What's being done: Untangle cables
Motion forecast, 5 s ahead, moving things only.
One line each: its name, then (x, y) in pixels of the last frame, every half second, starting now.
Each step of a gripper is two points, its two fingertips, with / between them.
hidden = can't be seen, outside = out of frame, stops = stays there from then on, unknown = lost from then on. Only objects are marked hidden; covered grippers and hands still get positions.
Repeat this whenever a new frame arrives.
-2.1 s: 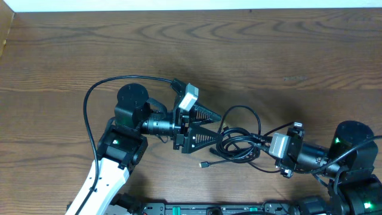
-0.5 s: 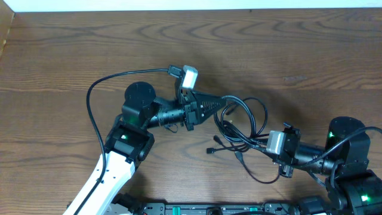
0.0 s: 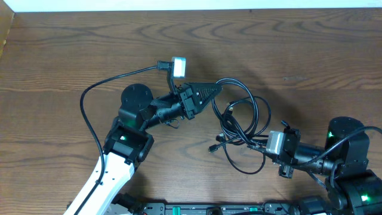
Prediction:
tangled black cable bundle: (240, 121) (239, 116) (237, 128) (235, 139) (234, 144) (234, 144) (234, 144) (234, 144) (234, 144) (231, 151) (225, 154)
robot's left gripper: (220, 86)/(221, 86) (214, 76)/(215, 76) (201, 91)/(216, 84) (190, 124)/(211, 121) (179, 143)/(202, 149) (179, 153)/(204, 152) (190, 155)/(216, 151) (188, 159)/(213, 150) (195, 154)/(210, 147) (187, 167)/(197, 163) (197, 160)/(198, 160)
robot's right gripper: (249, 144)/(249, 144) (249, 143)/(249, 143) (255, 127)/(255, 127) (253, 134)/(267, 116) (248, 135)/(268, 112) (249, 132)/(271, 112) (246, 134)/(267, 113) (246, 131)/(267, 111) (245, 131)/(267, 111) (245, 130)/(267, 111) (246, 134)/(267, 115)

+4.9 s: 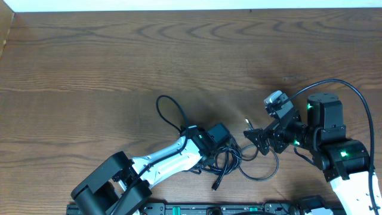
tangled black cable bundle: (227, 158) (219, 138) (191, 117) (226, 131) (238, 137) (246, 140) (247, 145) (238, 148) (233, 151) (240, 136) (250, 117)
robot's left gripper: (196, 161)/(197, 161) (192, 137)/(193, 137) (194, 107)/(195, 107) (224, 116)/(225, 116) (245, 132)/(246, 133) (251, 146)/(252, 147) (251, 150)/(252, 151) (251, 132)/(251, 133) (251, 132)/(252, 133) (255, 138)/(256, 139) (257, 143)/(258, 144)
robot's right gripper: (246, 133)/(267, 114) (243, 139)/(263, 120) (241, 136)/(259, 116) (237, 129)/(253, 104) (247, 108)/(266, 90) (262, 87)/(279, 76) (267, 88)/(300, 72) (249, 125)/(273, 105) (242, 135)/(261, 112) (241, 126)/(259, 101) (263, 93)/(295, 75)

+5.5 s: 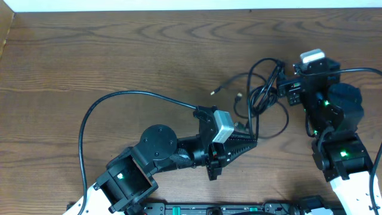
tangled black cable bundle: (260, 97) (254, 97) (244, 97) (237, 147) (232, 134) (234, 127) (237, 125) (232, 123) (228, 122) (225, 122) (223, 122)
robot's left gripper: (258, 145)/(258, 146) (259, 147)/(259, 149) (258, 138)/(259, 140) (244, 131)/(245, 132) (233, 113)/(234, 114) (236, 107)/(237, 108) (242, 110)/(242, 111) (238, 108)/(245, 116) (212, 122)/(229, 135) (200, 111)/(221, 122) (191, 103)/(213, 110)
robot's right gripper: (280, 64)/(317, 53) (267, 63)/(305, 46) (249, 76)/(280, 53) (248, 83)/(277, 60) (246, 110)/(271, 91) (239, 135)/(253, 104) (238, 126)/(240, 118) (239, 121)/(239, 121) (242, 109)/(242, 109) (239, 114)/(239, 113) (238, 118)/(238, 118)

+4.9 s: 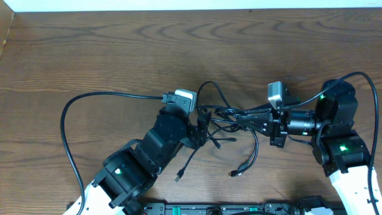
tangled black cable bundle: (223, 122) (209, 128) (186, 136) (181, 137) (181, 137) (181, 137) (182, 137) (192, 132) (209, 125) (223, 130) (237, 138)
robot's left gripper: (190, 105)/(212, 113) (180, 106)/(203, 111) (139, 106)/(165, 107) (152, 115)/(180, 121) (174, 146)/(196, 159) (178, 155)/(200, 167) (180, 152)/(199, 160) (191, 144)/(192, 144) (206, 139)/(208, 141) (223, 149)/(224, 150) (235, 164)/(235, 166)
robot's right gripper: (238, 118)/(238, 117) (239, 119)/(239, 119) (240, 117)/(240, 117) (242, 115)/(249, 107) (246, 112)/(269, 101) (247, 111)/(270, 101) (247, 110)/(271, 100) (247, 110)/(271, 100) (240, 120)/(258, 103) (237, 128)/(247, 103) (237, 126)/(246, 98)

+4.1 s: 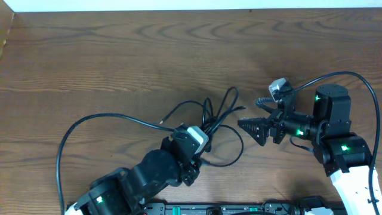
tangled black cable bundle: (212, 124) (226, 131) (240, 139) (247, 138) (252, 140) (244, 138) (227, 129) (209, 119) (225, 128) (234, 131) (238, 132)
robot's left gripper: (209, 141)/(210, 143) (226, 152)/(227, 153) (236, 167)/(237, 169) (247, 171)/(248, 172) (246, 184)/(246, 186) (243, 171)/(244, 173) (226, 133)/(227, 134) (211, 125)/(213, 125) (225, 140)/(225, 141) (233, 144)/(233, 145) (235, 151)/(235, 152)
robot's right gripper: (239, 122)/(255, 104) (237, 127)/(247, 102) (237, 126)/(246, 98) (240, 110)/(259, 87) (267, 84)/(299, 73) (270, 101)/(302, 92) (258, 113)/(286, 104) (242, 128)/(259, 106) (238, 135)/(245, 105) (238, 145)/(242, 110) (240, 144)/(239, 114)

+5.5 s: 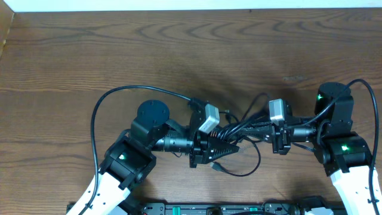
tangled black cable bundle: (241, 129) (235, 122) (240, 116) (241, 112) (242, 110) (241, 110) (242, 109) (243, 108) stops
robot's left gripper: (238, 140)/(239, 150) (219, 117)/(233, 134) (213, 115)/(229, 123) (219, 122)/(238, 131) (220, 116)/(239, 123) (225, 113)/(242, 118) (222, 117)/(241, 120) (223, 111)/(241, 113) (229, 116)/(247, 119) (229, 119)/(248, 121) (228, 114)/(247, 117)
robot's right gripper: (240, 129)/(240, 129) (244, 112)/(244, 112) (246, 109)/(246, 109) (250, 101)/(250, 101) (249, 101)/(249, 101) (248, 103)/(248, 103) (251, 97)/(251, 97) (250, 100)/(250, 100) (251, 98)/(251, 98) (254, 94)/(254, 94) (252, 97)/(252, 97)

